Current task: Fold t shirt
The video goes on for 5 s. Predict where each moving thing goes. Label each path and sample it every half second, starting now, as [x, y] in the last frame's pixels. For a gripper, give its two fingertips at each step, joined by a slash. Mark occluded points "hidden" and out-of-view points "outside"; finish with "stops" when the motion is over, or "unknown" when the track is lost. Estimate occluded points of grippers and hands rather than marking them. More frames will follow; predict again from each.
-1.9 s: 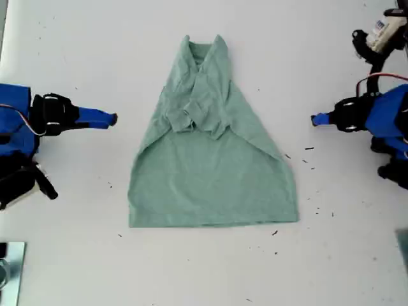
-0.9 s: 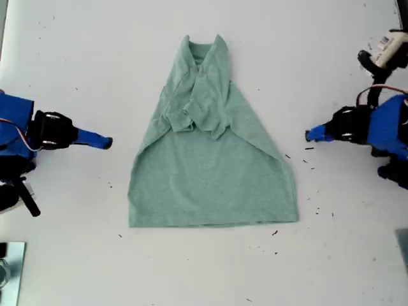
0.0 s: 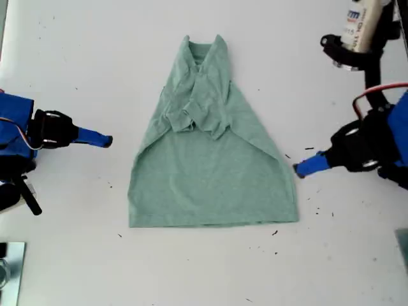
robot's left gripper: [110, 145]/[110, 145] [110, 145]/[110, 145] [110, 145]/[110, 145] [110, 145]/[110, 145] [110, 145]/[110, 145] [110, 145]/[110, 145] [110, 145]/[110, 145] [110, 145]/[110, 145] [107, 148]/[107, 148] [101, 180]/[101, 180] [136, 202]/[154, 203]
robot's right gripper: [319, 157]/[306, 162] [306, 164]/[278, 178] [297, 175]/[277, 184] [292, 184]/[292, 184] [276, 185]/[276, 185] [249, 184]/[249, 184] [232, 185]/[212, 192] [283, 172]/[274, 178] [326, 147]/[323, 149] [324, 146]/[321, 147] [322, 145]/[319, 146]

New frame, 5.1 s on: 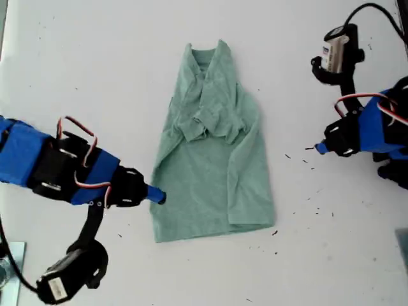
green t-shirt: [212, 155] [211, 155] [197, 159] [206, 152] [207, 152] [207, 152] [207, 152] [207, 152] [208, 154] [208, 162] [209, 196]
robot's left gripper: [140, 204]/[158, 205] [153, 214]/[156, 214] [134, 199]/[134, 199] [210, 205]/[210, 205] [207, 194]/[222, 198] [121, 156]/[125, 154] [100, 168]/[101, 168] [155, 210]/[173, 216] [175, 219]/[191, 224] [189, 228]/[190, 228] [182, 266]/[182, 266]
robot's right gripper: [322, 145]/[319, 146] [322, 147]/[320, 149] [322, 148]/[319, 149] [322, 150]/[319, 151] [322, 152]/[320, 153] [324, 153]/[321, 155] [322, 155]/[319, 157] [263, 190]/[237, 208] [240, 205]/[217, 217] [239, 220]/[236, 222] [240, 249]/[238, 251]

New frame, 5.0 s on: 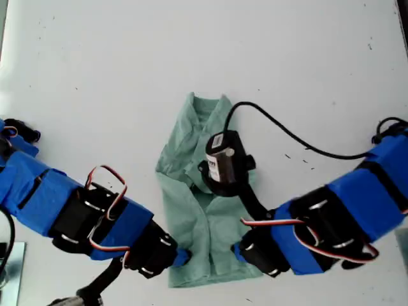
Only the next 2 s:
green t-shirt: [209, 196] [208, 160] [208, 125] [207, 108] [208, 104]
robot's left gripper: [182, 266]/[182, 266] [196, 215]/[197, 215] [205, 111]/[205, 111] [183, 42]/[210, 30] [137, 80]/[146, 74]
robot's right gripper: [240, 249]/[238, 251] [233, 183]/[232, 185] [230, 103]/[228, 103] [266, 32]/[218, 35] [315, 75]/[283, 75]

